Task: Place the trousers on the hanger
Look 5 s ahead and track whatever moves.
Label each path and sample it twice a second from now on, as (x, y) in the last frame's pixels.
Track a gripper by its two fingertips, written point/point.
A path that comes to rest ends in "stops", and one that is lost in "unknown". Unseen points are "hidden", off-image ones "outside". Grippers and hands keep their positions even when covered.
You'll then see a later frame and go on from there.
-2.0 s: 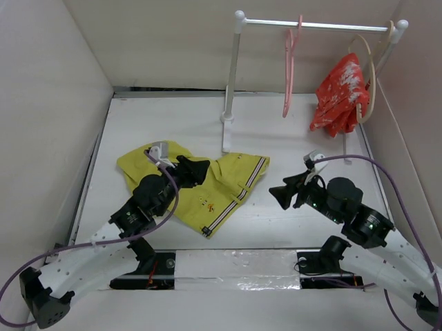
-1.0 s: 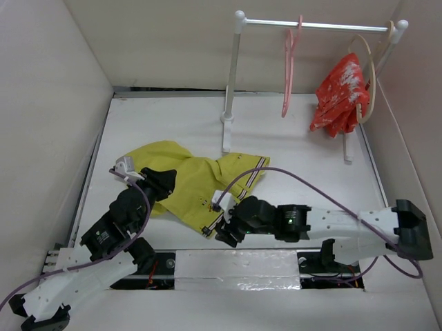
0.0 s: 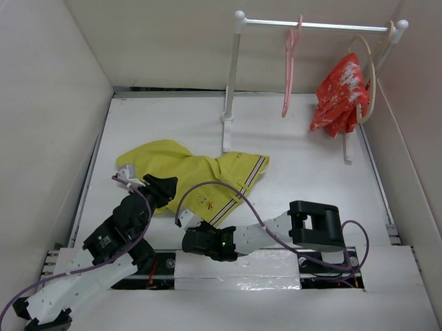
yellow-green trousers: (193, 181) (189, 162) (201, 148) (207, 147) (215, 146) (252, 170) (263, 189) (264, 189) (264, 189) (262, 186) (254, 178)
pink plastic hanger: (290, 67) (290, 67) (290, 67) (290, 67) (290, 67) (295, 66) (303, 64) (298, 62) (299, 66) stops
robot's left gripper: (168, 181)/(176, 178) (175, 180)/(184, 177) (193, 193)/(208, 190) (204, 194)/(225, 190) (215, 178)/(217, 178) (213, 194)/(216, 195) (232, 218)/(250, 229) (179, 200)/(195, 190) (165, 206)/(184, 190) (159, 182)/(171, 167) (167, 104)/(169, 103)
robot's right gripper: (202, 228)/(203, 227) (220, 164)/(220, 164) (254, 102)/(254, 102) (262, 104)/(262, 104) (273, 112)/(273, 112) (336, 94)/(336, 94) (322, 143)/(339, 147) (245, 172)/(249, 170) (229, 197)/(236, 189) (237, 204)/(243, 198) (244, 214)/(251, 209)

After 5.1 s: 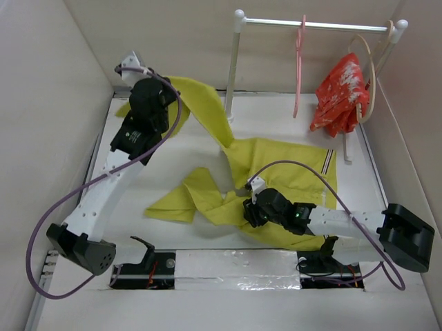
yellow-green trousers: (252, 176) (256, 185) (243, 179) (243, 180) (242, 182) (241, 181) (246, 180) (264, 182) stops
pink plastic hanger: (299, 67) (291, 66) (289, 66) (288, 65) (289, 64) (292, 65) (290, 65) (291, 66) stops
robot's left gripper: (164, 81)/(166, 80) (120, 137)/(121, 135) (103, 86)/(105, 84) (102, 131)/(114, 123) (170, 115)/(184, 108) (200, 186)/(217, 185) (221, 205)/(224, 205) (220, 181)/(240, 182) (136, 148)/(145, 136) (108, 148)/(119, 133) (115, 150)/(125, 138)
robot's right gripper: (244, 216)/(251, 211) (243, 217)/(250, 212) (242, 219)/(251, 211) (257, 202)/(263, 199) (309, 169)/(326, 175) (307, 171)/(318, 176) (316, 171)/(316, 171) (342, 158)/(356, 169) (280, 174)/(280, 174) (257, 183)/(257, 183) (253, 185)/(253, 185)

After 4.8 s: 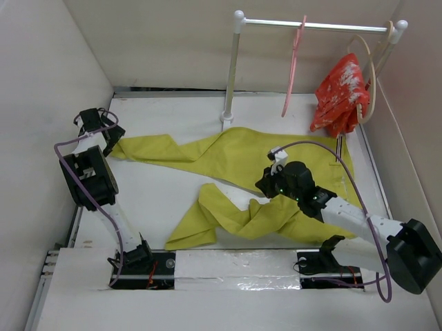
yellow-green trousers: (264, 182) (264, 181) (263, 179) (261, 180) (260, 180) (260, 180) (260, 180) (259, 180) (257, 177) stops
robot's left gripper: (111, 149)/(122, 135) (124, 143)/(125, 141) (123, 84)/(125, 83) (120, 141)/(121, 139) (102, 152)/(110, 138) (132, 107)/(144, 101) (129, 127)/(140, 124) (132, 129)/(134, 128) (105, 88)/(106, 86) (102, 97)/(104, 96) (92, 99)/(97, 95)

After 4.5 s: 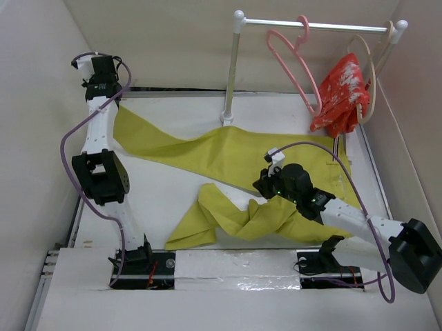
yellow-green trousers: (256, 177) (255, 177) (254, 177) (253, 177) (253, 177) (252, 176) (255, 171) (252, 173) (249, 173) (246, 175) (246, 175)
robot's left gripper: (102, 96)/(104, 95) (93, 99)/(95, 96) (106, 111)/(114, 105) (126, 85)/(132, 81) (134, 114)/(141, 110) (134, 120)/(142, 116) (124, 115)/(132, 110) (110, 119)/(119, 113) (111, 128)/(120, 122) (116, 148)/(125, 142) (133, 172)/(138, 166)
robot's right gripper: (253, 183)/(253, 183) (252, 186)/(253, 185) (222, 197)/(222, 197) (176, 244)/(179, 228) (167, 235)/(171, 224) (166, 212)/(166, 212) (211, 111)/(211, 111) (151, 197)/(151, 197) (137, 150)/(137, 150) (143, 198)/(144, 196) (178, 155)/(186, 146)

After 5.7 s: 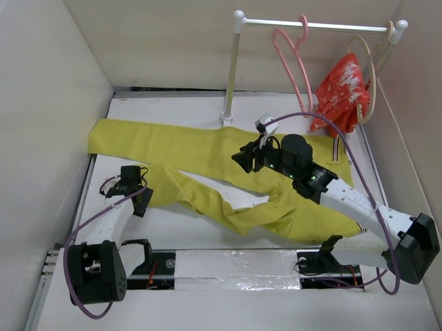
yellow-green trousers: (246, 175) (246, 175) (246, 174) (238, 180) (233, 180) (229, 178) (227, 177) (227, 177) (230, 178) (242, 180) (244, 185)
robot's left gripper: (143, 210)/(148, 199) (140, 202)/(142, 198) (133, 179)/(134, 178) (73, 146)/(74, 143) (65, 160)/(67, 158) (76, 175)/(78, 174) (99, 173)/(101, 173) (107, 171)/(109, 171) (101, 173)/(103, 172) (74, 178)/(75, 177) (90, 151)/(92, 149)
robot's right gripper: (231, 156)/(238, 149) (230, 157)/(237, 151) (234, 156)/(241, 150) (271, 148)/(277, 148) (327, 172)/(341, 181) (322, 173)/(324, 174) (316, 152)/(326, 160) (334, 191)/(342, 202) (337, 201)/(337, 201) (376, 179)/(376, 179) (378, 182)/(378, 182)

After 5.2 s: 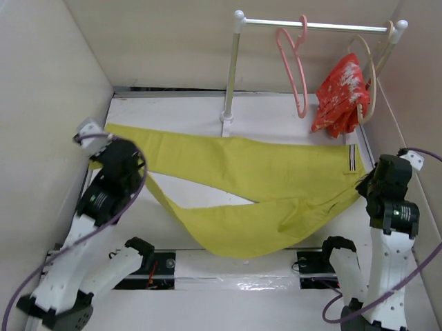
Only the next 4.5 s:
yellow-green trousers: (245, 187) (245, 176) (247, 167) (246, 163) (246, 160) (247, 159) (247, 159) (247, 159) (247, 160) (238, 173)
robot's left gripper: (116, 141)/(118, 139) (91, 154)/(92, 152) (82, 138)/(83, 136) (90, 130)/(91, 129) (95, 125)/(96, 124) (92, 119)/(103, 108) (104, 153)/(115, 141) (116, 166)/(128, 153) (123, 155)/(124, 154) (114, 173)/(115, 171)
robot's right gripper: (369, 184)/(369, 184) (361, 170)/(361, 170) (358, 154)/(358, 154) (355, 141)/(355, 141) (348, 140)/(348, 140) (346, 128)/(358, 141) (339, 157)/(339, 157) (333, 183)/(343, 195) (337, 181)/(337, 181) (350, 185)/(351, 186)

